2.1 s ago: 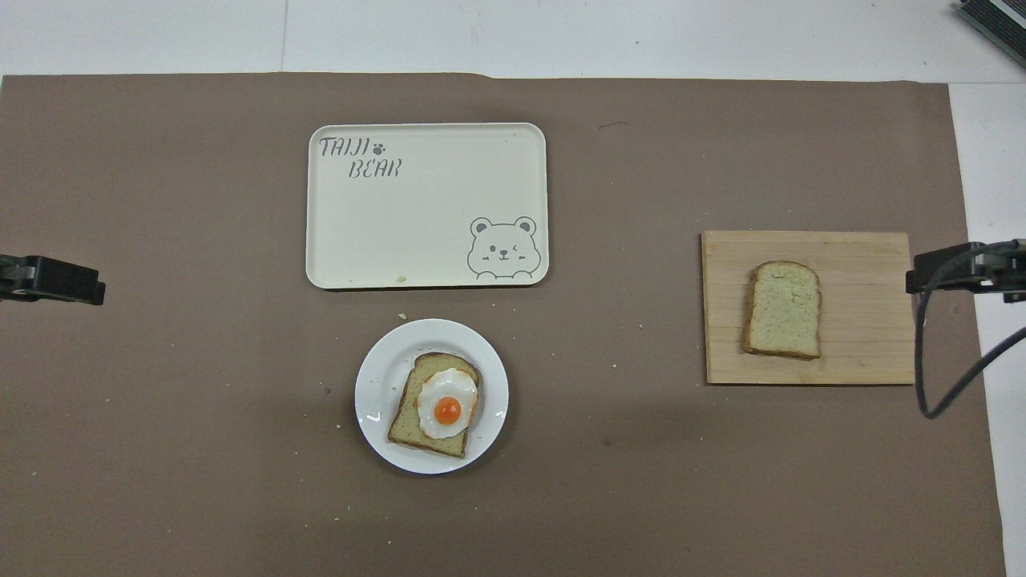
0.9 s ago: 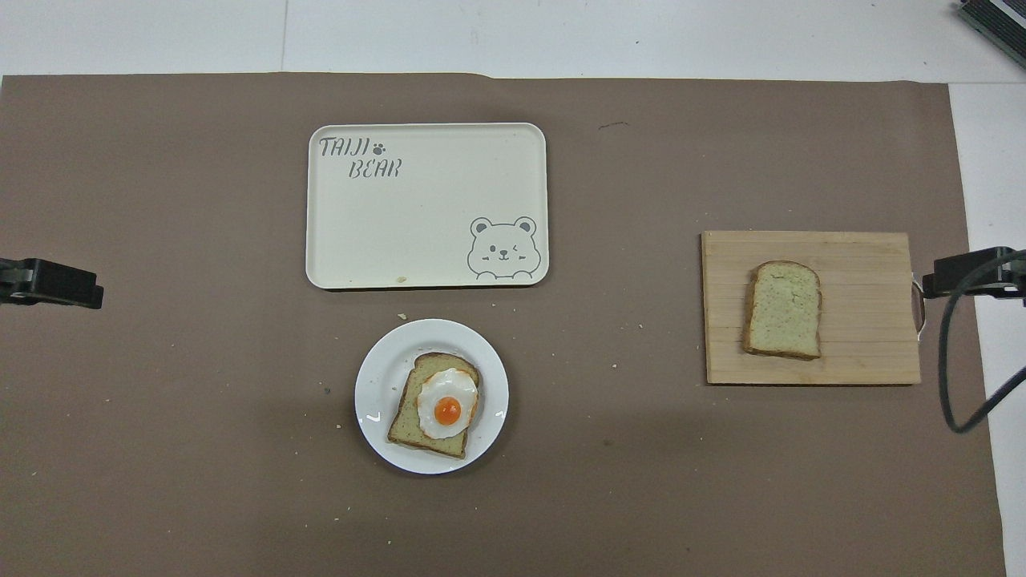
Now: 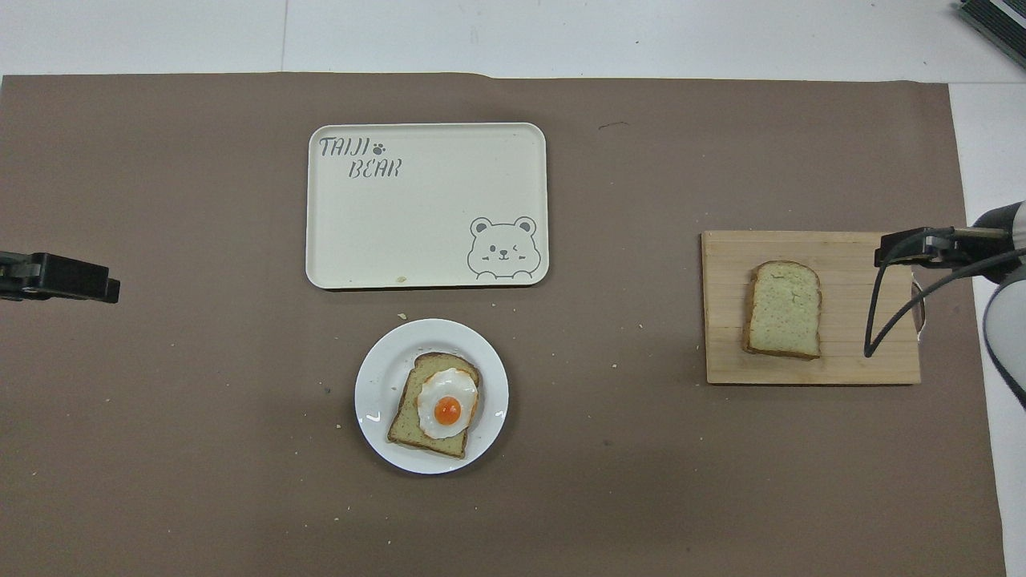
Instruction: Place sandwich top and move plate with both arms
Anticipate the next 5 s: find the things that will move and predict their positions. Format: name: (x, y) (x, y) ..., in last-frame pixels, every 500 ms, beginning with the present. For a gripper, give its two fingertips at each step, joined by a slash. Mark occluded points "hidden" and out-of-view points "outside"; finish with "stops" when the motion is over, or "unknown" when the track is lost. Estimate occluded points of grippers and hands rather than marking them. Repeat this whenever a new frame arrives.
plain bread slice: (784, 311) (784, 311) (784, 311) (784, 311) (784, 311) (782, 309) (752, 308) (645, 319) (564, 344) (421, 408) (428, 410)
robot's left gripper: (96, 291)/(7, 293) (96, 291)/(7, 293) (96, 291)/(7, 293) (96, 291)/(7, 293) (96, 291)/(7, 293) (96, 291)/(7, 293) (96, 291)/(7, 293) (96, 291)/(7, 293) (104, 297)/(14, 297) (114, 308)/(39, 307) (152, 319)/(95, 317)
robot's right gripper: (922, 274)/(855, 263) (864, 289)/(810, 277) (847, 300)/(795, 292) (821, 304)/(790, 300) (814, 303)/(802, 301) (810, 298)/(805, 297) (786, 288)/(780, 289) (620, 308)/(614, 308) (458, 355)/(451, 355) (452, 396)/(447, 397) (482, 379)/(459, 380)

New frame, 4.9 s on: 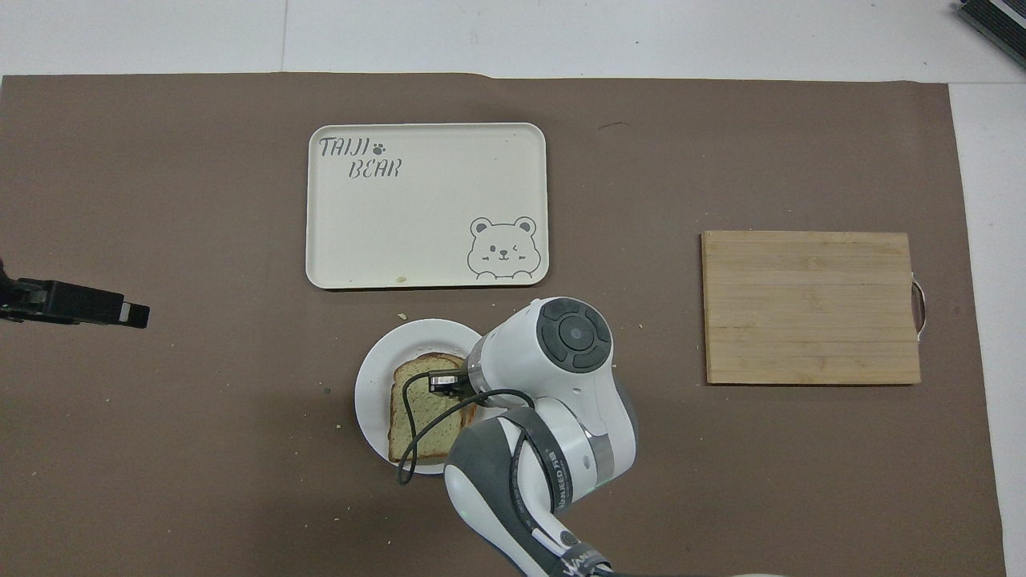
plain bread slice: (428, 410) (430, 410) (430, 410) (430, 410) (430, 410) (431, 410) (435, 422) (419, 399) (400, 319) (391, 268) (394, 210)
white round plate: (431, 396) (431, 396) (431, 396) (431, 396) (431, 396) (432, 396) (436, 397) (423, 370) (404, 294) (393, 245) (391, 192)
egg-topped bread slice: (434, 406) (434, 406) (434, 406) (434, 406) (434, 406) (436, 406) (442, 411) (429, 386) (413, 310) (403, 262) (399, 209)
fried egg: (447, 402) (447, 402) (447, 402) (447, 402) (447, 402) (448, 402) (455, 411) (442, 386) (425, 309) (416, 259) (412, 205)
robot's left gripper: (139, 317)/(77, 316) (194, 327)/(147, 324) (270, 363)/(236, 356) (353, 406)/(320, 400) (375, 428)/(352, 423) (395, 432)/(381, 429) (386, 422)/(382, 421) (364, 391)/(361, 391) (344, 329)/(342, 330) (330, 253)/(329, 256) (340, 218)/(339, 221)
robot's right gripper: (466, 394)/(455, 394) (587, 307)/(530, 301) (767, 259)/(695, 254) (933, 268)/(843, 252) (996, 284)/(904, 267) (990, 295)/(898, 278) (992, 295)/(900, 278) stops

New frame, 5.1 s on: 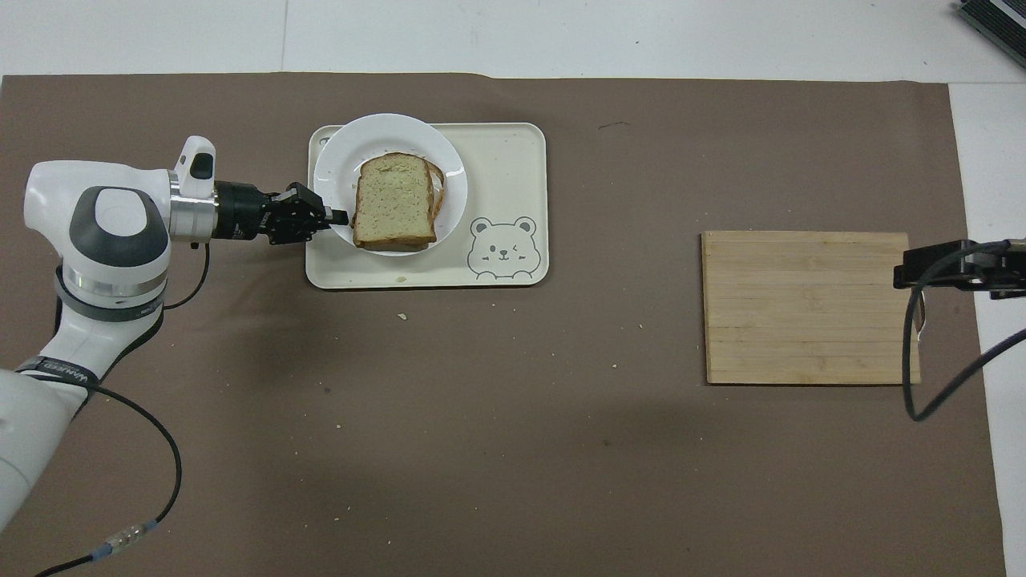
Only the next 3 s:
plain bread slice: (394, 200) (428, 197) stops
white round plate: (391, 183) (425, 181) stops
egg-topped bread slice: (399, 200) (433, 197) stops
fried egg: (412, 196) (444, 192) stops
robot's left gripper: (345, 218)/(343, 221) (379, 213)/(371, 221) (341, 190)/(308, 216) (277, 200)/(223, 214) (165, 200)/(87, 205) (122, 249)/(33, 253) (119, 263)/(27, 266)

